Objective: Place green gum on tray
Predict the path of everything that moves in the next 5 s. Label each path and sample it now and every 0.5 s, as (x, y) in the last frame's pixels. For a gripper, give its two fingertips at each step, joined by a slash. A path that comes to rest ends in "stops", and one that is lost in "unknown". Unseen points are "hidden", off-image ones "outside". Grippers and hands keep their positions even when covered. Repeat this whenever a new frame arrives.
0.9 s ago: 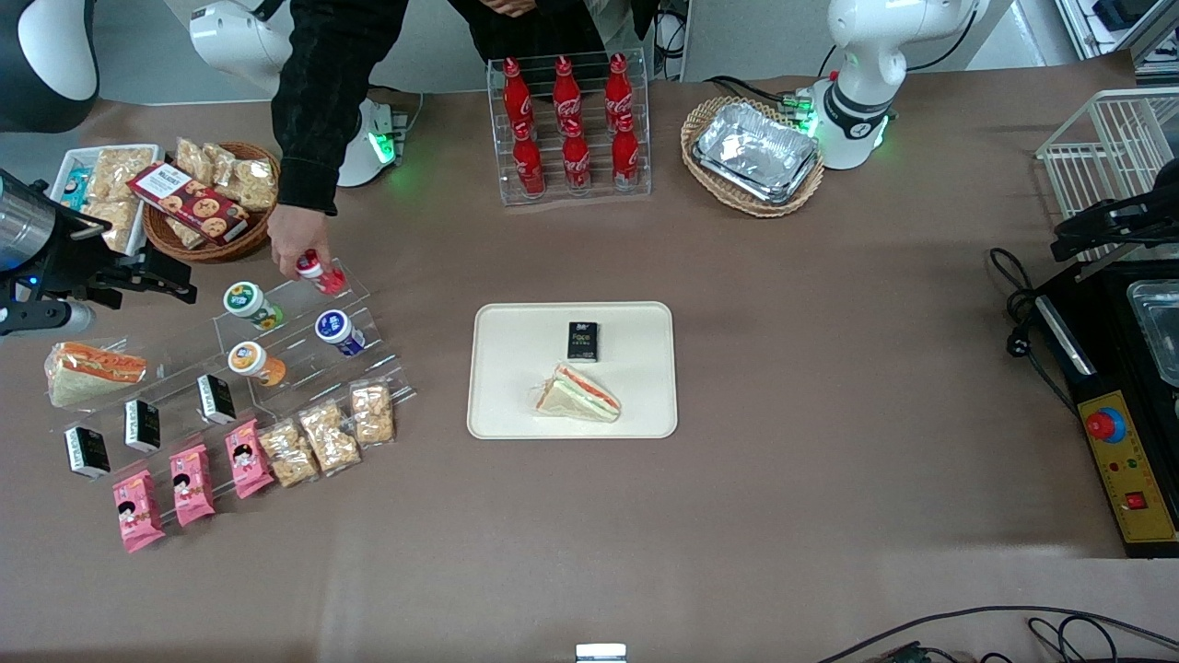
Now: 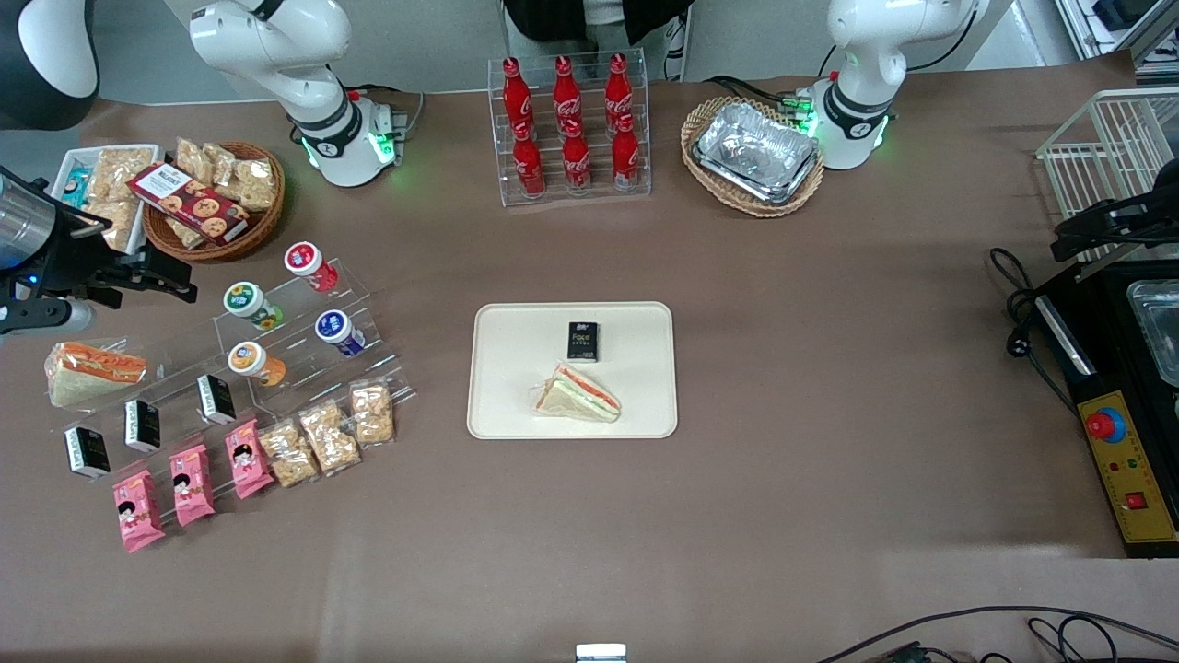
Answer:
green gum bottle: (252, 306) (252, 306) (252, 306) (252, 306) (252, 306) (252, 306) (252, 306) (252, 306) (249, 306) (226, 307) (199, 268)
gripper: (126, 301)/(194, 296) (100, 294)/(169, 288) (116, 236)/(181, 230) (133, 225)/(195, 219) (171, 274)/(229, 270) (210, 305)/(263, 301) (218, 311)/(270, 306) (221, 308)/(272, 304) (235, 310)/(267, 307) (211, 311)/(244, 307) (145, 259)/(186, 254)

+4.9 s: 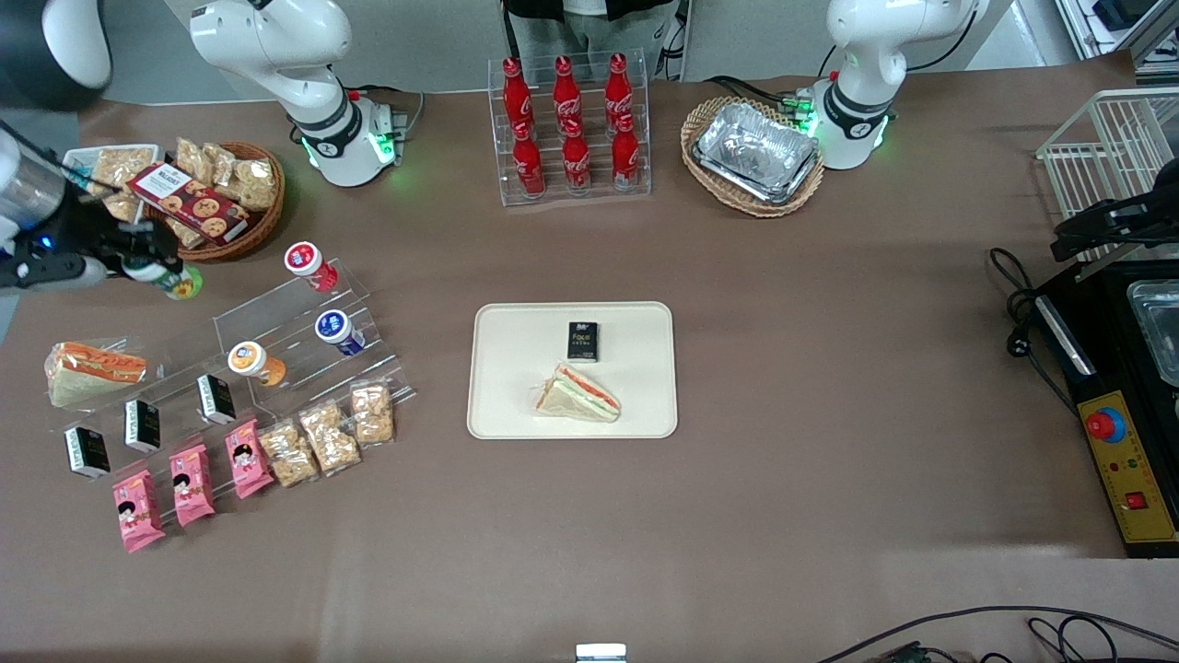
green gum bottle: (169, 276) (294, 243) (408, 264) (480, 312) (501, 332) (508, 334) stops
gripper: (141, 274)/(181, 268) (255, 220)/(296, 220) (403, 253)/(439, 257) (455, 311)/(487, 315) (488, 329)/(517, 334) (493, 334)/(521, 338) (494, 334)/(522, 339) (494, 333)/(527, 340) (487, 334)/(532, 342) (444, 310)/(496, 319) (337, 300)/(397, 304)

